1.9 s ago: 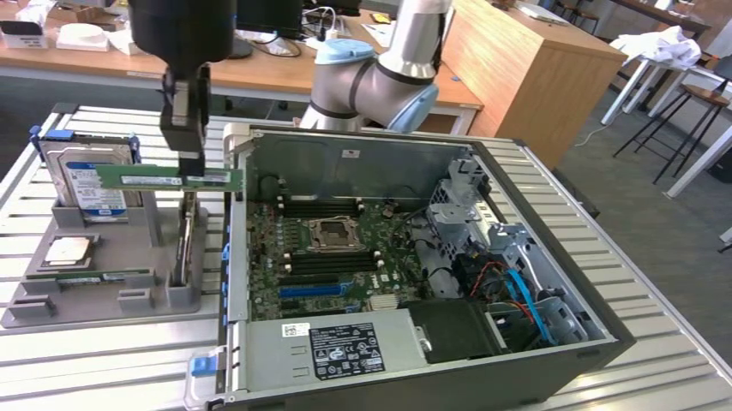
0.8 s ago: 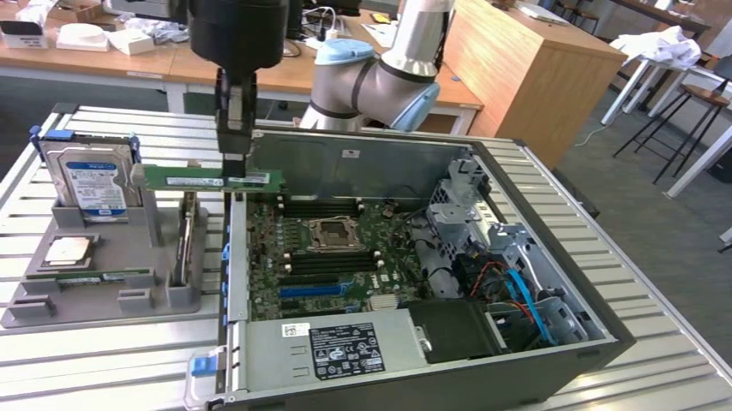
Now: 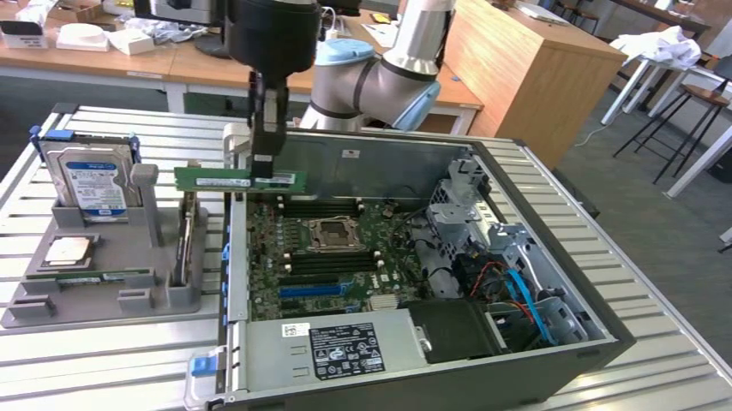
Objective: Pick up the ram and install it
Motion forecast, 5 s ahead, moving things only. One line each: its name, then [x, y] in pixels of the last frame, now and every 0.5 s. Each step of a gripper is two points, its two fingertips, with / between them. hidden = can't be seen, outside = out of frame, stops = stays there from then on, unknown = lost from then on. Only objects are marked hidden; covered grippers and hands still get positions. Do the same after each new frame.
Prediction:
green RAM stick: [241, 180] [257, 181] [272, 181] [288, 182] [305, 182] [322, 182] [337, 183] [345, 183] [354, 184] stops
robot gripper: [261, 178]/[262, 174] [277, 179]/[277, 174] [292, 179]/[292, 174] [309, 180]/[308, 175] [328, 180]/[326, 176] [344, 181]/[341, 176] [357, 182]/[355, 177] [367, 182]/[364, 177] [376, 182]/[372, 177] stops

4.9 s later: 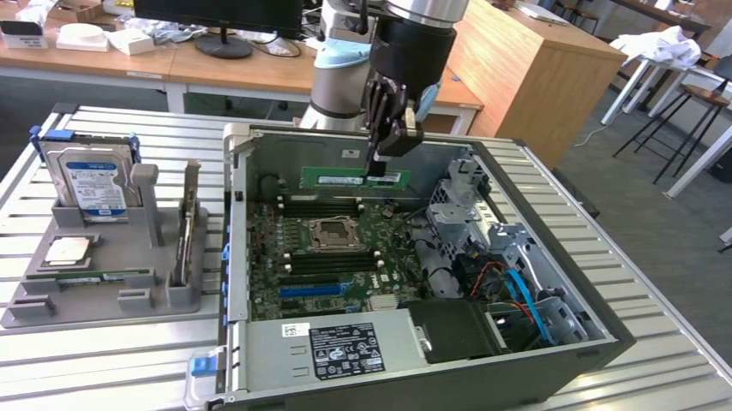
robot gripper: [375, 177]/[373, 172] [373, 172]/[371, 168] [371, 168]/[369, 164] [371, 166]/[368, 162] [376, 167]/[373, 162] [377, 167]/[374, 163] [377, 169]/[374, 165] [375, 176]/[372, 171] [373, 181]/[371, 177] [371, 186]/[369, 182] [370, 191]/[368, 188]

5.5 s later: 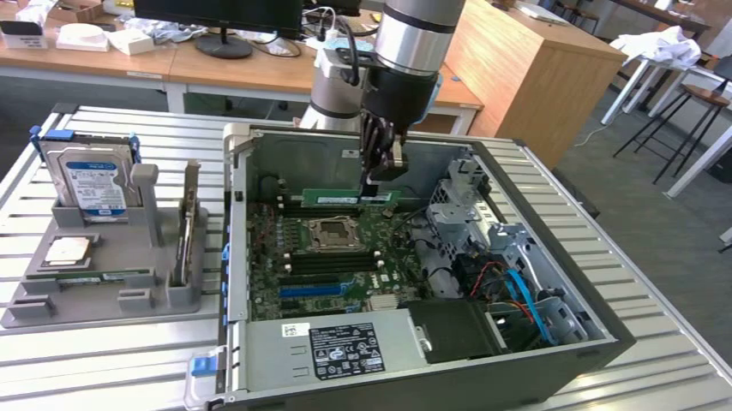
green RAM stick: [350, 199] [349, 201] [349, 203] [348, 206] [348, 208] [347, 210] [347, 212] [346, 214] [345, 217] stops
robot gripper: [368, 196]/[366, 193] [368, 199]/[365, 195] [367, 201]/[365, 198] [367, 203]/[364, 200] [366, 205]/[364, 202] [365, 208]/[363, 204] [365, 211]/[363, 207] [364, 213]/[362, 209] [363, 215]/[361, 211] stops

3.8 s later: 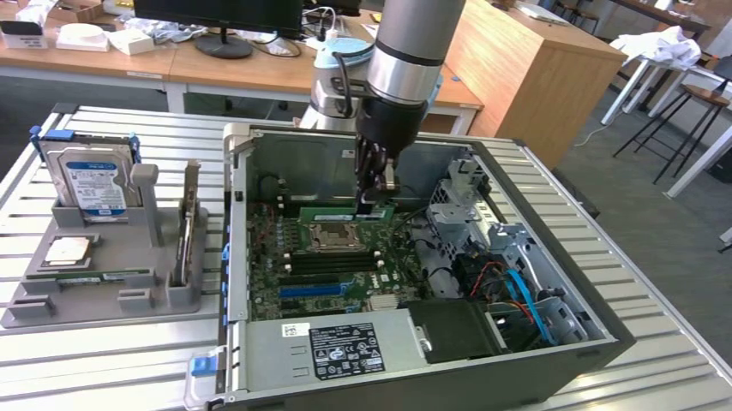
green RAM stick: [345, 216] [345, 218] [344, 220] [343, 222] [342, 224] [342, 227] [341, 229] [341, 231] [341, 233] [340, 236] [339, 239]
robot gripper: [364, 215]/[361, 210] [363, 217]/[361, 212] [362, 219]/[360, 214] [361, 221]/[359, 217] [360, 223]/[358, 219] [360, 225]/[358, 221] [359, 228]/[357, 224] [359, 230]/[356, 226] [358, 232]/[356, 228] [357, 235]/[355, 232] [356, 238]/[354, 235]

